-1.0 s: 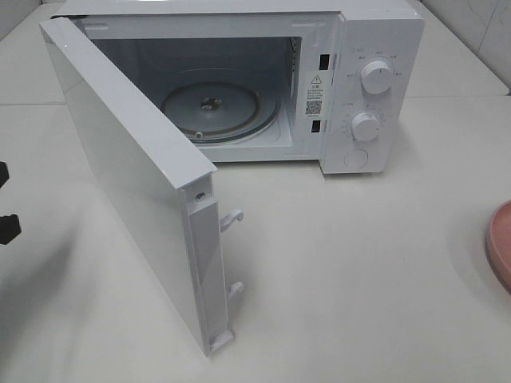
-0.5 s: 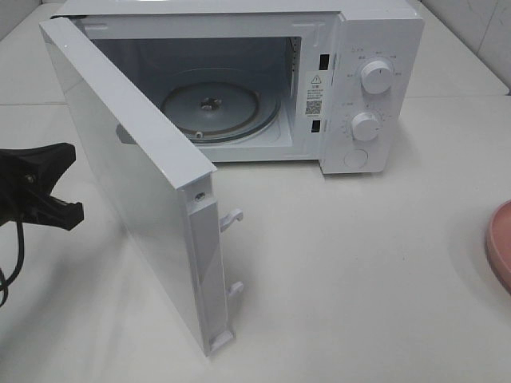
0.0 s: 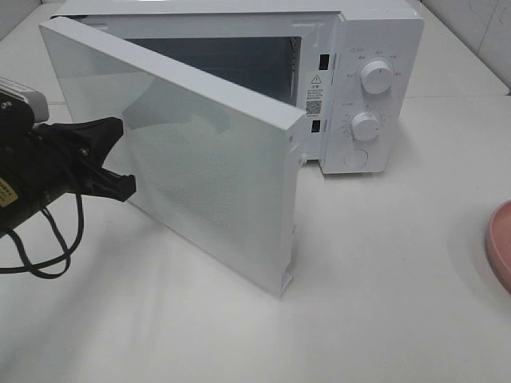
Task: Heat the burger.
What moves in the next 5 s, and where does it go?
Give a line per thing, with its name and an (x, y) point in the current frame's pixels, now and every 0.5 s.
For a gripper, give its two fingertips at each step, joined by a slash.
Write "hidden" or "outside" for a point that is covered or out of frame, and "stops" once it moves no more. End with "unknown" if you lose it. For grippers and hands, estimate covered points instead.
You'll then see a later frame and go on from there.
white microwave door: (180, 150) (191, 125) (199, 105) (198, 100) stops
black robot gripper: (121, 126)/(134, 185) (148, 111)/(168, 166) (175, 92)/(204, 143) (222, 76)/(249, 134) (278, 63)/(299, 128) (304, 40)/(327, 104) (306, 49)/(328, 101) (276, 114)/(287, 148) (208, 173)/(206, 200) (106, 215)/(103, 239) (14, 225)/(19, 251)

